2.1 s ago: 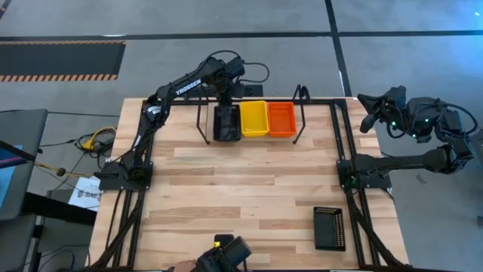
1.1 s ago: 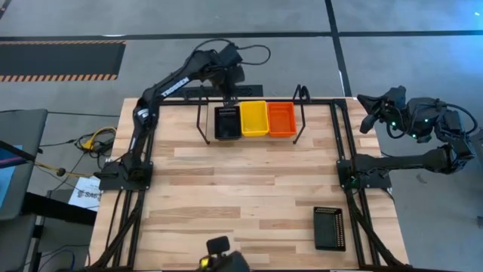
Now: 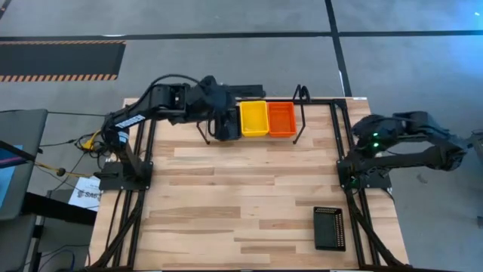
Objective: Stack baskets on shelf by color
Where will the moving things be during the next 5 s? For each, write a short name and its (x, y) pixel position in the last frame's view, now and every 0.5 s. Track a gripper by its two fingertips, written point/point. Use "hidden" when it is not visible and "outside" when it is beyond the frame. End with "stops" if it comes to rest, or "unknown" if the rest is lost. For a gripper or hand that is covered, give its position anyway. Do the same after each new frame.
black plastic basket: (329, 228) (329, 228) (329, 228) (329, 228) (329, 228) (322, 224) (304, 215) (286, 206) (270, 187) (266, 178) (265, 180)
robot's left gripper: (235, 105)/(237, 110) (228, 132)/(230, 138) (230, 141)/(231, 148) (234, 140)/(234, 147) (234, 139)/(234, 146) (233, 139)/(234, 146) (233, 139)/(234, 146) (232, 140)/(233, 146) stops
robot's right gripper: (343, 159)/(345, 158) (316, 181)/(317, 180) (333, 219)/(335, 218) (335, 226)/(340, 225) (336, 224)/(347, 221) (330, 228)/(341, 225) (327, 228)/(328, 228) (303, 209)/(303, 209) (270, 177)/(270, 177) stops

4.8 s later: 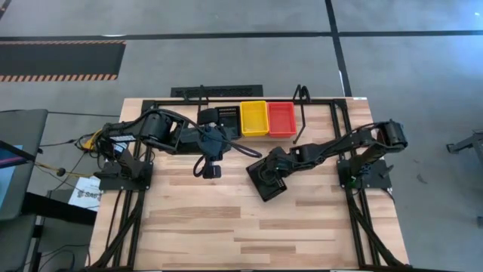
black plastic basket: (266, 180) (263, 180) (258, 180) (258, 180) (258, 180) (258, 180) (258, 180) (258, 180) (256, 177) stops
robot's left gripper: (229, 142)/(229, 148) (229, 142)/(229, 148) (226, 142)/(226, 149) (223, 157)/(223, 163) (247, 173)/(246, 179) (254, 148)/(257, 152) (244, 144)/(247, 147) (232, 147)/(237, 150) (240, 170)/(245, 173) (242, 172)/(247, 175) (245, 165)/(251, 168)
robot's right gripper: (269, 174)/(269, 174) (266, 175)/(270, 173) (256, 163)/(261, 158) (296, 153)/(300, 147) (324, 137)/(329, 133) (336, 125)/(338, 121) (334, 124)/(335, 117) (336, 122)/(337, 115) (341, 119)/(342, 112) stops

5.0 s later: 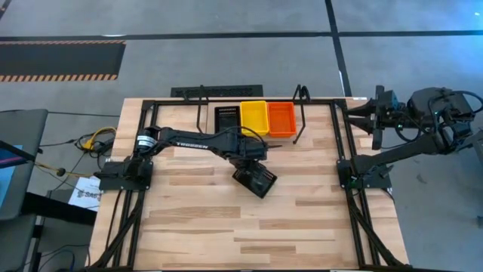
black plastic basket: (254, 178) (254, 178) (255, 179) (256, 179) (258, 181) (261, 183) (253, 169) (236, 145) (226, 129) (221, 118) (225, 117)
robot's left gripper: (245, 165)/(251, 168) (239, 164)/(244, 167) (235, 166)/(239, 169) (240, 168)/(244, 171) (241, 169)/(245, 171) (242, 176)/(244, 177) (254, 166)/(254, 166) (227, 126)/(227, 126) (218, 105)/(218, 105) (220, 103)/(220, 103) (230, 102)/(230, 102)

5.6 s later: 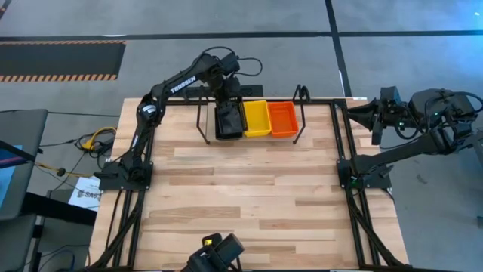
robot's left gripper: (226, 105)/(226, 105) (222, 106)/(222, 106) (223, 107)/(223, 107) (219, 112)/(219, 112) (219, 112)/(219, 112) (219, 110)/(220, 113) (221, 103)/(223, 109) (227, 106)/(230, 112) (225, 105)/(230, 113) (207, 111)/(214, 119) (201, 111)/(203, 113)
robot's right gripper: (345, 116)/(346, 111) (345, 117)/(346, 112) (345, 117)/(346, 112) (345, 117)/(346, 112) (345, 117)/(346, 112) (345, 117)/(346, 112) (345, 117)/(346, 113) (342, 118)/(343, 113) (321, 120)/(321, 120) (334, 104)/(334, 104) (325, 109)/(325, 109)

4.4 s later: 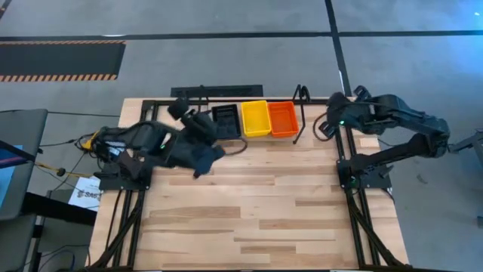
robot's left gripper: (212, 110)/(219, 118) (199, 109)/(203, 114) (208, 110)/(208, 110) (227, 141)/(227, 141) (227, 147)/(227, 147) (226, 147)/(226, 147) (225, 146)/(225, 146) (223, 139)/(223, 139) (233, 130)/(233, 130) (240, 127)/(240, 127) (219, 98)/(219, 98)
robot's right gripper: (330, 106)/(330, 106) (330, 108)/(330, 107) (319, 112)/(319, 111) (318, 116)/(318, 116) (318, 113)/(318, 113) (318, 113)/(318, 113) (318, 113)/(318, 113) (318, 113)/(318, 113) (318, 113)/(318, 113) (315, 112)/(315, 112) (278, 131)/(278, 131)

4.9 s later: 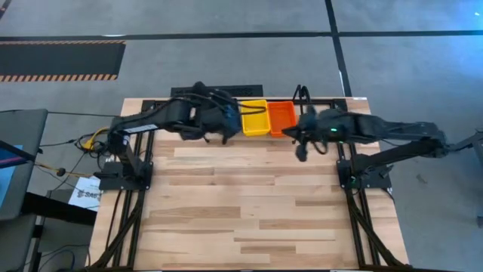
robot's left gripper: (226, 102)/(226, 102) (210, 102)/(210, 102) (209, 119)/(209, 119) (205, 129)/(205, 129) (205, 130)/(205, 130) stops
robot's right gripper: (283, 130)/(283, 130) (252, 137)/(252, 136) (234, 134)/(234, 134) (231, 89)/(231, 89) (225, 92)/(225, 92) (230, 86)/(230, 86) (234, 91)/(234, 91) (230, 89)/(230, 89) (230, 100)/(230, 100) (229, 105)/(229, 105) (227, 108)/(227, 108)

